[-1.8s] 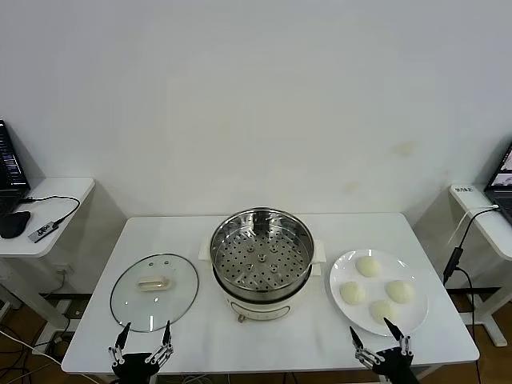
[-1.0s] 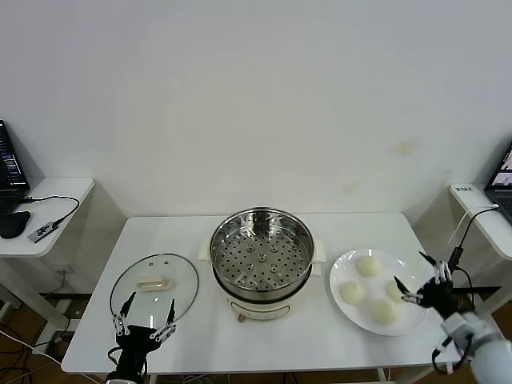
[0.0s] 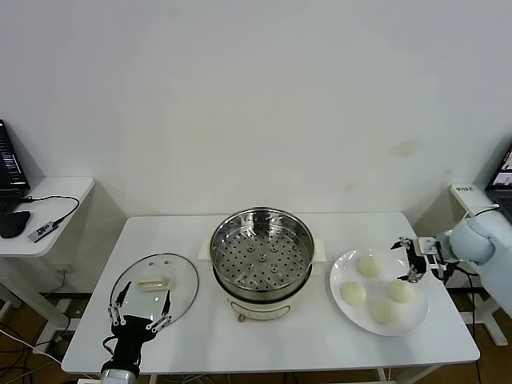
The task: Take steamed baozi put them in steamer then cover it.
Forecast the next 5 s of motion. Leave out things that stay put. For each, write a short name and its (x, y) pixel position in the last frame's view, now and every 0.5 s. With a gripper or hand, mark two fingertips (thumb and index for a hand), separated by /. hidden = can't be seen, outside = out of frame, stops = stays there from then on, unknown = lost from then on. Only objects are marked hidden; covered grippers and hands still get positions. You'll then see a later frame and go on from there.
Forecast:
white baozi: (368, 266) (368, 266) (368, 266) (369, 263) (368, 236) (338, 194) (287, 205) (277, 214) (267, 222) (257, 231) (257, 231)
robot's left gripper: (132, 280)/(170, 289) (129, 280)/(167, 289) (129, 281)/(167, 290) (129, 281)/(167, 290) (124, 287)/(162, 292) (125, 299)/(161, 298) (120, 295)/(156, 293) (117, 295)/(154, 293) (118, 294)/(155, 291) (118, 291)/(156, 290) (120, 282)/(158, 283)
robot's right gripper: (387, 253)/(393, 280) (374, 253)/(379, 279) (369, 257)/(373, 277) (373, 253)/(376, 270) (366, 213)/(369, 232) (315, 183)/(320, 203) (271, 206)/(284, 223) (252, 223)/(269, 234) (247, 224)/(271, 236) (260, 205)/(283, 224) (320, 209)/(335, 238)

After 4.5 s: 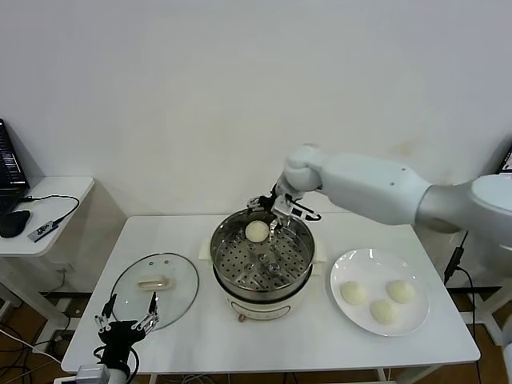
white baozi: (353, 293) (353, 293) (353, 293) (353, 293) (353, 293) (354, 289) (358, 280) (351, 247) (305, 222) (258, 234) (237, 250)
robot's left gripper: (118, 291)/(156, 290) (120, 282)/(158, 283) (119, 280)/(157, 282) (119, 282)/(156, 284) (118, 283)/(155, 285) (119, 283)/(156, 285) (119, 282)/(157, 284) (123, 277)/(160, 280) (123, 273)/(160, 276) stops
robot's right gripper: (260, 205)/(283, 224) (320, 209)/(335, 238) (358, 245)/(369, 275) (360, 268)/(369, 297) (354, 276)/(361, 303) (350, 281)/(355, 304) (356, 271)/(361, 291) (349, 224)/(353, 246) (286, 209)/(290, 233) (248, 235)/(249, 257) (238, 241)/(239, 265)

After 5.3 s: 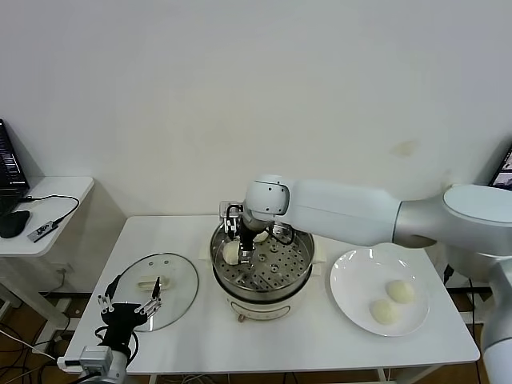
white baozi: (384, 311) (384, 311) (384, 311) (384, 311) (384, 311) (386, 307) (388, 302) (382, 294) (342, 270) (301, 247) (268, 248)
robot's left gripper: (121, 273)/(159, 275) (123, 273)/(162, 275) (124, 275)/(162, 278) (127, 278)/(165, 282) (126, 280)/(164, 284) (125, 282)/(163, 285) (126, 280)/(164, 284) (127, 277)/(165, 281) (127, 275)/(165, 279) (123, 277)/(161, 281) (121, 277)/(160, 280)
robot's right gripper: (239, 235)/(240, 264) (272, 219)/(280, 249) (345, 240)/(358, 271) (387, 277)/(400, 309) (388, 295)/(400, 325) (385, 299)/(395, 327) (386, 301)/(393, 323) (391, 270)/(396, 292) (368, 207)/(371, 230) (294, 205)/(303, 228) (254, 251)/(271, 268)

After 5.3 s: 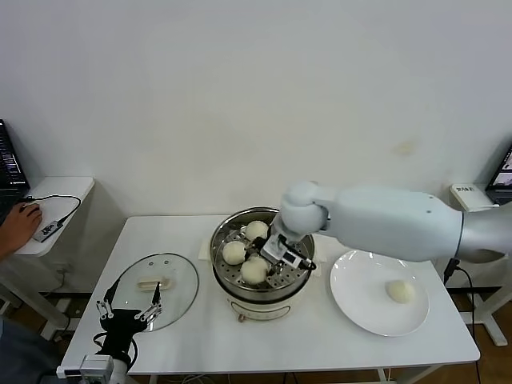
white baozi: (400, 291) (400, 291) (400, 291) (400, 291) (400, 291) (400, 291) (400, 291) (400, 290) (402, 287) (404, 283) (400, 262)
robot's right gripper: (247, 266)/(267, 280) (247, 268)/(270, 281) (256, 236)/(283, 255) (318, 206)/(332, 236) (386, 242)/(393, 273) (406, 272)/(411, 301) (408, 281)/(411, 309) (402, 277)/(404, 304) (405, 277)/(407, 298) (408, 275)/(410, 294) (398, 247)/(399, 265)

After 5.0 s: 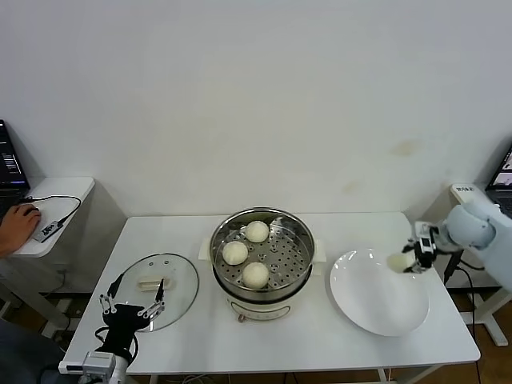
white baozi: (400, 262) (347, 213) (294, 228) (282, 242) (278, 248) stops
robot's left gripper: (125, 272)/(164, 277) (126, 272)/(164, 277) (123, 273)/(162, 277) (122, 274)/(161, 278) (123, 274)/(162, 278) (123, 275)/(162, 278) (120, 279)/(158, 281) (112, 277)/(150, 283) (130, 277)/(148, 296) (141, 275)/(149, 295) (145, 264)/(151, 285)
robot's right gripper: (398, 247)/(399, 265) (341, 205)/(341, 224) (297, 222)/(297, 242) (285, 236)/(284, 255) (284, 236)/(282, 259) (282, 214)/(277, 244) (297, 177)/(276, 201) (361, 185)/(330, 196) (455, 233)/(417, 231) (479, 262)/(438, 256) (478, 272)/(435, 266)

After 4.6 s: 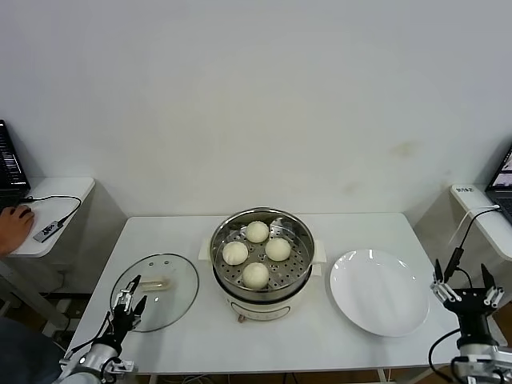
glass lid with cream handle: (154, 292) (154, 292) (154, 292) (154, 292) (149, 290) (145, 274) (142, 254) (186, 245) (226, 238) (245, 242) (256, 246)
human hand: (1, 219)/(14, 207) (2, 219)/(15, 207) (2, 219)/(17, 206) (2, 219)/(17, 207) outside outside (0, 214)/(3, 204) (5, 209)/(20, 196) (4, 210)/(20, 198) outside outside
robot's left gripper: (142, 274)/(149, 294) (147, 262)/(152, 283) (151, 254)/(156, 275) (152, 255)/(156, 270) (151, 261)/(152, 265) (136, 246)/(137, 248) (139, 218)/(140, 220) (185, 210)/(186, 212) (223, 201)/(224, 204) (257, 205)/(257, 208) (263, 213)/(263, 216)
robot's right gripper: (480, 265)/(438, 259) (477, 274)/(435, 268) (475, 280)/(433, 274) (467, 282)/(426, 276) (462, 281)/(422, 275) (453, 279)/(413, 275) (446, 281)/(407, 280) (430, 288)/(392, 289) (422, 294)/(385, 297) (420, 297)/(384, 300) (416, 297)/(380, 300)

